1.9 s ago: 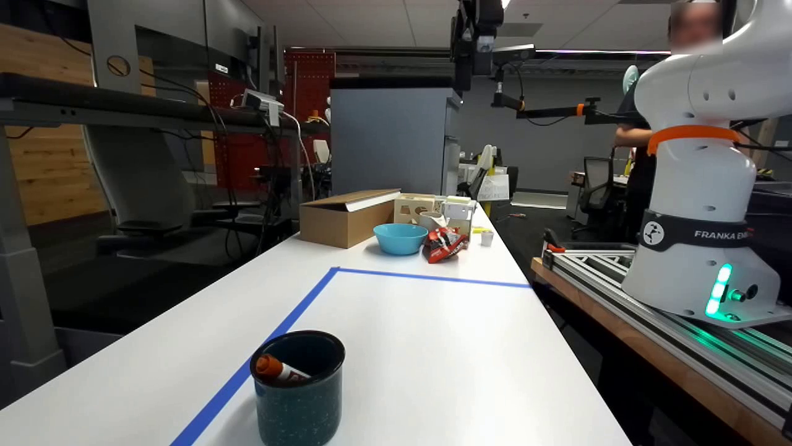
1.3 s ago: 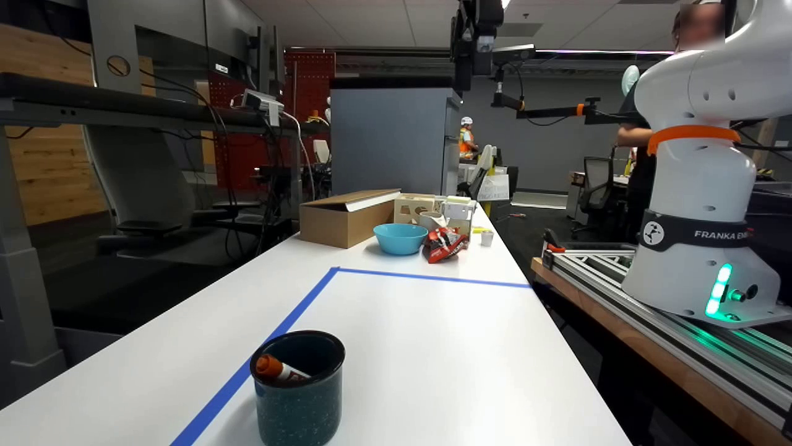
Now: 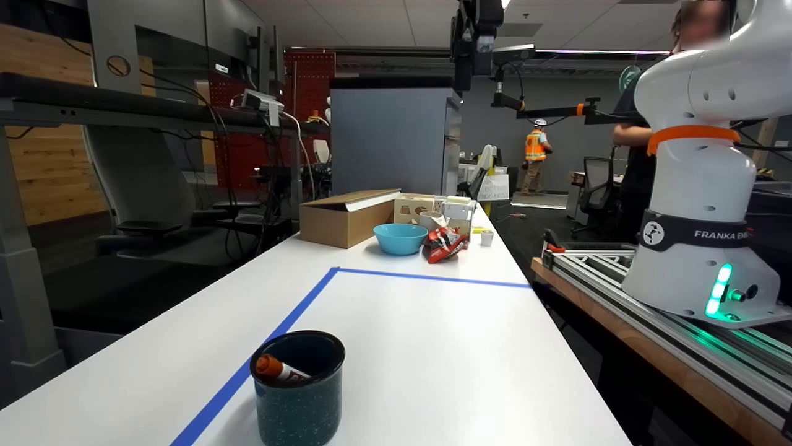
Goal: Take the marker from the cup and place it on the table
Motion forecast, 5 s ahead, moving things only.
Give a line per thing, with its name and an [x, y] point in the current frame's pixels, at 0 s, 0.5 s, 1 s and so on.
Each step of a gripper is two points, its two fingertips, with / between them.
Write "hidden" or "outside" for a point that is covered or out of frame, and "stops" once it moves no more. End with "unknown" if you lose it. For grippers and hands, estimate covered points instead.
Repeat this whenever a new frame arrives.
gripper: [462, 91]/[480, 79] [462, 91]/[480, 79] [462, 91]/[480, 79] [462, 94]/[479, 81] [433, 129]/[442, 126] [392, 166]/[409, 178] [382, 175]/[403, 189] [387, 180]/[407, 196] [394, 190]/[416, 215] [357, 194]/[385, 224] [306, 219]/[342, 252]

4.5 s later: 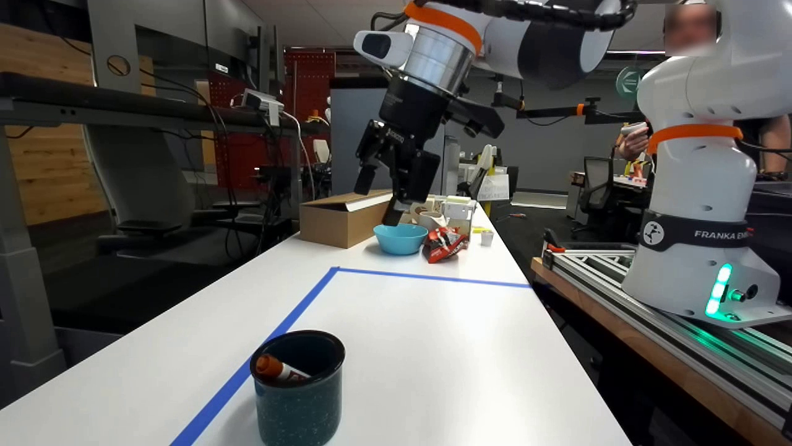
gripper: [360, 195]/[388, 224] [308, 214]/[344, 246] [260, 281]/[306, 317] [244, 288]/[290, 319] [245, 289]/[289, 317] [241, 316]/[288, 343] [251, 329]/[297, 357] [263, 339]/[305, 364] [274, 360]/[291, 371] [282, 360]/[300, 371] [291, 378]/[302, 384]

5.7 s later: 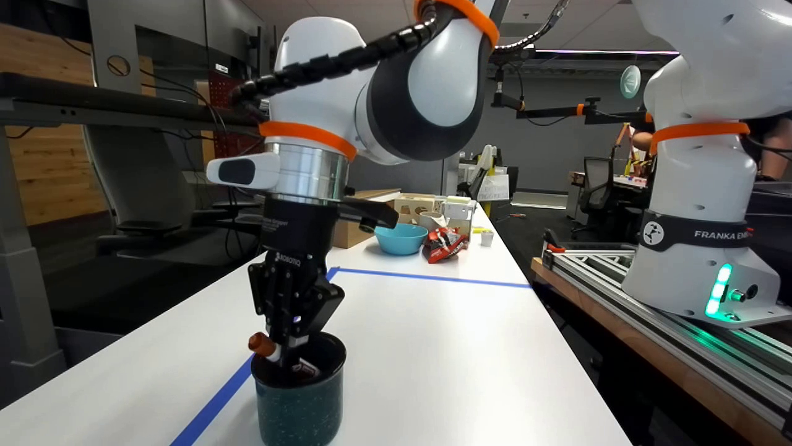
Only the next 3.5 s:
marker with orange cap: [283, 356] [325, 330] [367, 304] [387, 300] [366, 328] [351, 329] [346, 323] [341, 318]
gripper: [278, 355]/[288, 362] [319, 297]/[329, 303] [388, 273]/[394, 278] [384, 295]/[388, 301] [359, 332]/[363, 338] [343, 324]/[353, 339] [334, 288]/[352, 318] [373, 255]/[390, 285]

